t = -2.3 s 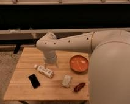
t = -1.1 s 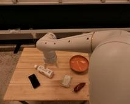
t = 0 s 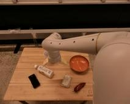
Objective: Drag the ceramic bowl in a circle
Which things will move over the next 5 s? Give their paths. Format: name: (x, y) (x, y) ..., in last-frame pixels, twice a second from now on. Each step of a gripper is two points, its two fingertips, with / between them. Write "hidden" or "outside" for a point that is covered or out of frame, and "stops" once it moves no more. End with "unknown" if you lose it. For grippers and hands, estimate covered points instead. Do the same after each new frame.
robot's right gripper: (45, 66)/(64, 64) (50, 66)/(69, 65) (58, 68)/(76, 69) (60, 69)/(78, 69) (60, 69)/(78, 69) (61, 68)/(79, 69) (62, 68)/(80, 69) (64, 68)/(81, 69) (64, 68)/(81, 69) (65, 68)/(81, 69) (66, 68)/(82, 69)

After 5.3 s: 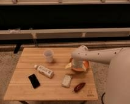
orange ceramic bowl: (79, 64) (79, 64) (79, 64) (80, 64) (81, 66) (82, 67) (80, 64) (76, 61) (75, 60) (73, 59) (75, 59)
robot's right gripper: (66, 68)/(82, 69) (66, 69)/(82, 69) (68, 69)/(81, 69) (70, 69)/(79, 69) (72, 68)/(77, 68) (70, 67)/(71, 67) (69, 63)/(70, 63) (65, 61)/(66, 60) (62, 60)/(64, 60) (62, 59)/(63, 59) (63, 59)/(65, 59)

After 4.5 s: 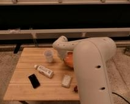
orange ceramic bowl: (73, 59) (75, 59) (73, 59) (74, 59) (74, 59) (74, 58) (74, 58) (76, 58) (75, 57) (76, 56) (76, 55)
robot's right gripper: (62, 59)/(63, 59) (63, 59)/(65, 59) (62, 59)/(63, 59) (62, 59)/(64, 59) (63, 59)/(64, 58) (62, 59)/(64, 58) (64, 59)/(65, 58) (65, 58)/(66, 58) (64, 58)/(65, 57) (65, 58)/(66, 57) (66, 57)/(67, 56)

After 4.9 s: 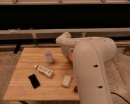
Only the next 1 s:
orange ceramic bowl: (76, 55) (76, 55) (74, 54)
robot's right gripper: (65, 57)/(67, 56) (64, 56)/(66, 55) (62, 56)/(65, 54)

